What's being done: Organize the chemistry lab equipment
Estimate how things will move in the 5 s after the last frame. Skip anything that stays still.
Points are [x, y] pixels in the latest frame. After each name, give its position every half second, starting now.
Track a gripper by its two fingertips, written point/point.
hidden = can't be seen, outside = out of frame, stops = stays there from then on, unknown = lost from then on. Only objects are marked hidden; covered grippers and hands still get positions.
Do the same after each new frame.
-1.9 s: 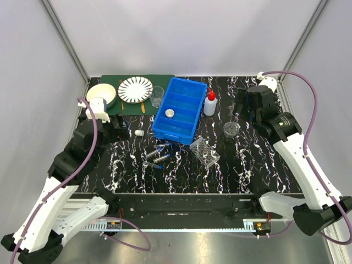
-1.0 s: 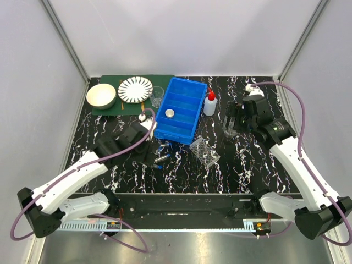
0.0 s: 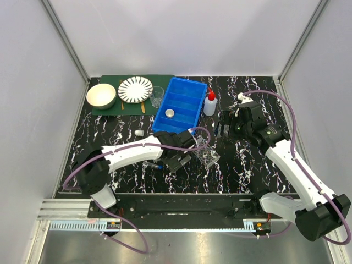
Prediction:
blue-capped test tube: [162, 158] [162, 158] [162, 158] [162, 159] [164, 159] [169, 157] [174, 155] [180, 166] stops
left gripper: [173, 171]/[189, 157] [170, 170]/[186, 155] [167, 168]/[180, 155] [165, 164]/[170, 156] [164, 160]/[162, 156] [169, 159]/[167, 155] [174, 158]/[171, 155] [179, 168]/[180, 164] stops
right gripper: [216, 136]/[221, 114] [215, 135]/[220, 113] [214, 135]/[219, 113] [214, 135]/[219, 114] [214, 136]/[219, 115] [211, 138]/[219, 123] [209, 140]/[219, 130] [204, 159]/[211, 149] [184, 160]/[191, 150] [182, 160]/[189, 151] [182, 159]/[188, 151]

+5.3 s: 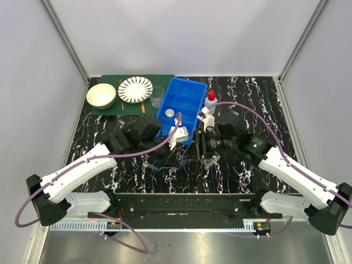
blue-capped test tube: [178, 166] [178, 164] [178, 164] [181, 159] [199, 148] [210, 143] [211, 144] [211, 144] [210, 146] [211, 148] [211, 149]
left gripper: [178, 168]/[179, 164] [177, 167]/[179, 163] [177, 167]/[178, 163] [174, 171]/[180, 166] [165, 169]/[175, 161] [156, 165]/[167, 153] [151, 163]/[164, 148] stops
right gripper: [181, 159]/[187, 151] [179, 162]/[184, 155] [179, 162]/[182, 158] [183, 158]/[185, 155] [199, 148]/[201, 145] [209, 143]/[212, 141] [209, 143]/[213, 142] [209, 143]/[213, 141] [209, 145]/[213, 144] [209, 147]/[213, 145] [209, 147]/[215, 146]

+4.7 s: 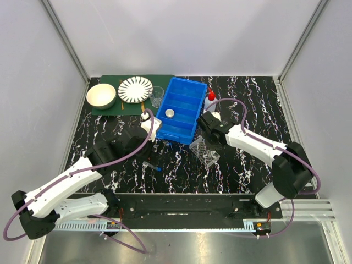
blue-capped test tube: [153, 153] [153, 153] [153, 153] hidden [153, 153] [153, 153] hidden hidden [159, 157] [171, 157] [179, 159]
left gripper: [151, 163]/[164, 148] [152, 163]/[165, 149] [157, 169]/[169, 154] [162, 172]/[175, 155] [161, 164]/[173, 148] [159, 161]/[169, 146] [154, 160]/[161, 146] [153, 156]/[154, 150] [159, 158]/[157, 154] [170, 160]/[169, 156] [176, 165]/[176, 160]
right gripper: [209, 147]/[213, 146] [208, 148]/[216, 147] [208, 143]/[218, 139] [216, 151]/[216, 131] [217, 154]/[218, 134] [218, 156]/[218, 135] [218, 156]/[219, 135] [219, 157]/[219, 135] [219, 157]/[219, 136] [211, 160]/[216, 145] [197, 160]/[204, 150]

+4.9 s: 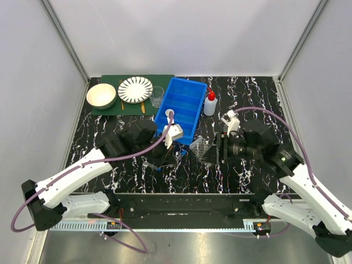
blue-capped test tube: [179, 158] [178, 163] [178, 163] [178, 162] [179, 161] [187, 154] [201, 141] [205, 136] stops
left gripper: [177, 164]/[177, 160] [174, 168]/[176, 164] [174, 168]/[176, 164] [174, 168]/[176, 164] [171, 172]/[178, 167] [165, 174]/[176, 164] [164, 169]/[176, 153] [163, 168]/[176, 150] stops
right gripper: [200, 160]/[207, 151] [183, 160]/[189, 148] [180, 159]/[185, 151] [179, 158]/[182, 154] [181, 158]/[182, 155] [188, 152]/[190, 149] [201, 140]/[204, 138] [203, 135]/[207, 134] stops

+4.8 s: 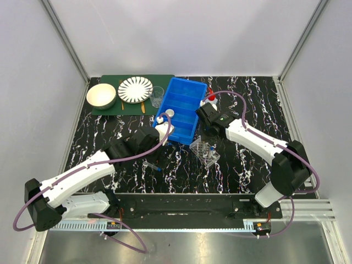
blue-capped test tube: [206, 137] [206, 139] [206, 141] [205, 143] [205, 146] [205, 147] [204, 150] stops
left gripper: [163, 168]/[176, 150] [163, 168]/[176, 150] [163, 168]/[176, 150] [163, 168]/[176, 150] [163, 168]/[177, 150] [163, 168]/[177, 150] [163, 168]/[177, 151] [161, 172]/[176, 157] [158, 177]/[176, 164] [151, 179]/[172, 171] [148, 179]/[168, 174]
right gripper: [204, 136]/[208, 135] [204, 137]/[208, 136] [204, 139]/[208, 138] [204, 142]/[207, 141] [203, 145]/[207, 143] [203, 146]/[207, 145] [197, 147]/[213, 146] [207, 149]/[216, 138] [218, 151]/[218, 129] [220, 155]/[221, 133] [219, 155]/[220, 133]

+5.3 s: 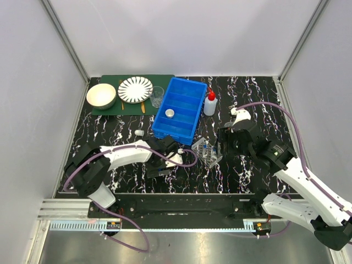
blue-capped test tube: [152, 166] [153, 166] [158, 163] [170, 157] [174, 154] [174, 151] stops
left gripper: [149, 177]/[168, 172] [153, 168]/[156, 164] [158, 165]/[159, 162] [169, 160]/[168, 156] [172, 157]/[172, 154] [171, 156]/[174, 152] [171, 156]/[174, 152] [171, 156]/[174, 152] [170, 158]/[175, 154] [167, 163]/[178, 158] [165, 167]/[180, 160]
right gripper: [217, 155]/[218, 133] [217, 155]/[218, 133] [219, 153]/[219, 133] [223, 149]/[219, 135] [208, 147]/[206, 133] [182, 145]/[187, 134] [178, 145]/[183, 136] [176, 146]/[179, 139] [176, 146]/[179, 141] stops

